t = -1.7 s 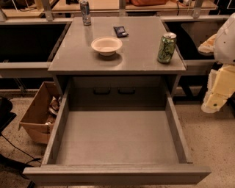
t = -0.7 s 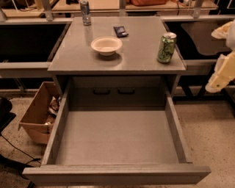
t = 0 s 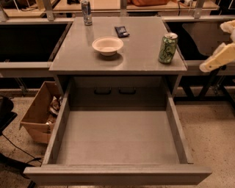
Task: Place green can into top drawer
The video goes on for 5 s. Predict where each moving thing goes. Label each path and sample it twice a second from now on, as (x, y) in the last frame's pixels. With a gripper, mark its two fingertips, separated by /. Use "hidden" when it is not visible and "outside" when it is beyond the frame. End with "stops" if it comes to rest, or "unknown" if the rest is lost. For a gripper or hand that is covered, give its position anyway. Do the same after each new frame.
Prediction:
green can: (167, 48) (167, 48) (167, 48) (167, 48) (167, 48) (167, 48) (167, 48) (167, 48) (168, 45) (170, 40) (171, 37)
robot gripper: (202, 68)/(221, 26) (192, 62)/(213, 26) (183, 56)/(205, 25) (174, 50)/(198, 24) (168, 47)/(192, 27) (162, 46)/(184, 33) (158, 46)/(174, 37) (158, 46)/(167, 40) (160, 42)/(168, 37) (162, 38)/(170, 32) (163, 35)/(171, 27)

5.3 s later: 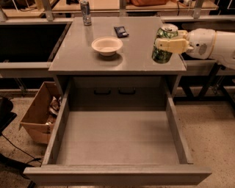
green can: (165, 44) (149, 63) (145, 68) (131, 86) (119, 101) (110, 112) (102, 120) (101, 125) (100, 127) (101, 126) (104, 128)
robot gripper: (156, 43)/(164, 33) (140, 64)/(148, 52) (136, 69)/(143, 56) (122, 89)/(129, 75) (111, 105)/(118, 91) (102, 117)/(109, 102) (94, 125)/(101, 110) (92, 128)/(99, 114) (91, 130)/(98, 115) (91, 131)/(99, 112) (90, 137)/(102, 108)

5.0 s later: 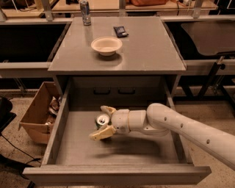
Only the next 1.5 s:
robot gripper: (90, 137)/(102, 108) (90, 141)/(101, 104) (87, 131)/(96, 90) (85, 123)/(93, 77)

